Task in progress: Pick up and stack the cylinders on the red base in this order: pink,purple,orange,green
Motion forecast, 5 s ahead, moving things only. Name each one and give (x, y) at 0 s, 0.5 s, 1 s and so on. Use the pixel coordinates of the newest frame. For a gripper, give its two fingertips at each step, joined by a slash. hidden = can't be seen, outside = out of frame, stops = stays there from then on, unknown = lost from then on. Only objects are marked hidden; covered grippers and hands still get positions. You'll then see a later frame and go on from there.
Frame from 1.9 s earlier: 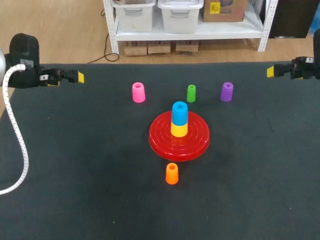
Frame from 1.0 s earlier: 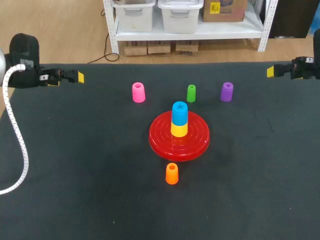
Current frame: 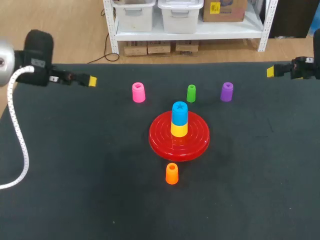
robot's left gripper: (71, 79)/(93, 83) (91, 78)/(105, 95) (93, 72)/(106, 90) stops
robot's right gripper: (269, 74)/(291, 76) (269, 74)/(291, 76) (269, 74)/(291, 76) (269, 74)/(291, 76) (235, 61)/(257, 56) (151, 65)/(171, 49) (137, 80)/(148, 61) (138, 89)/(148, 70) (132, 92)/(143, 73) (134, 94)/(145, 75) (135, 93)/(141, 81)

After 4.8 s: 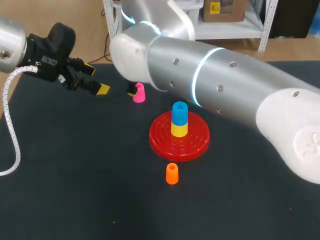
pink cylinder: (138, 92) (144, 84) (150, 75) (160, 81) (170, 90) (177, 95) (177, 95) (179, 97) (181, 99) stops
robot's right gripper: (133, 95)/(143, 77) (137, 92)/(141, 84) (143, 73)/(148, 66) (162, 61)/(168, 55) (173, 90)/(179, 83) (175, 93)/(181, 85) (176, 89)/(182, 81) (178, 94)/(185, 87) (180, 96)/(186, 89) (180, 100)/(186, 92) (178, 100)/(184, 93)

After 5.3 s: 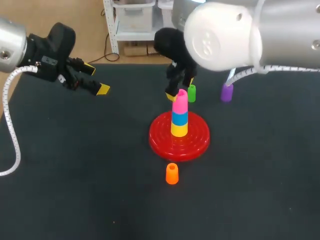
purple cylinder: (227, 92) (227, 92) (227, 92) (227, 92) (227, 92) (227, 92) (225, 87) (211, 66) (191, 57) (188, 78) (187, 83)
robot's right gripper: (174, 100)/(186, 87) (179, 71)/(199, 55) (199, 62)/(224, 50) (215, 79)/(241, 74) (216, 84)/(242, 79) (219, 88)/(242, 84) (224, 89)/(233, 88) (209, 62)/(218, 59) (189, 53)/(196, 46) (188, 78)/(191, 69) (188, 83)/(191, 74)

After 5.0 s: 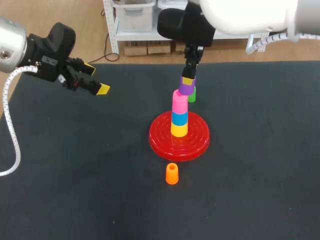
purple cylinder: (187, 83) (182, 86) (182, 88) (181, 88) (179, 89) (179, 86) (179, 88) (179, 88) (179, 88) hidden hidden
robot's right gripper: (188, 83)/(191, 74) (183, 84)/(185, 76) (182, 86)/(184, 78) (181, 87)/(183, 79) (179, 90)/(182, 82) (175, 85)/(179, 74) (175, 90)/(180, 66) (180, 105)/(178, 79) (181, 106)/(180, 80) (181, 132)/(173, 105) (181, 161)/(172, 132)

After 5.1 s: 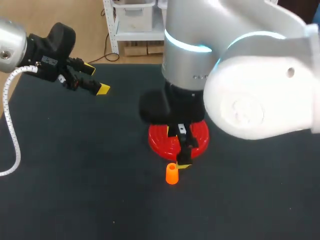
orange cylinder: (172, 173) (172, 173) (172, 173) (172, 173) (172, 174) (172, 174) (172, 174) (172, 174) (172, 169) (172, 156) (175, 103)
robot's right gripper: (181, 165)/(172, 136) (178, 163)/(170, 135) (182, 170)/(176, 142) (177, 184)/(173, 157) (177, 186)/(174, 160) (176, 179)/(174, 166) (175, 178)/(174, 165) (173, 177)/(172, 165) (173, 176)/(172, 164) (174, 163)/(174, 154) (176, 97)/(178, 89)

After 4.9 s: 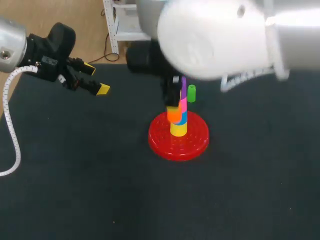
orange cylinder: (174, 111) (181, 71) (178, 69) (178, 70) (178, 70) (180, 73) stops
robot's right gripper: (174, 111)/(176, 103) (181, 69)/(185, 62) (178, 66)/(181, 60) (176, 66)/(180, 60) (177, 66)/(181, 60) (178, 68)/(182, 62) (181, 73)/(185, 67) (172, 64)/(180, 53) (192, 55)/(210, 44) (188, 85)/(205, 73) (188, 91)/(204, 80)

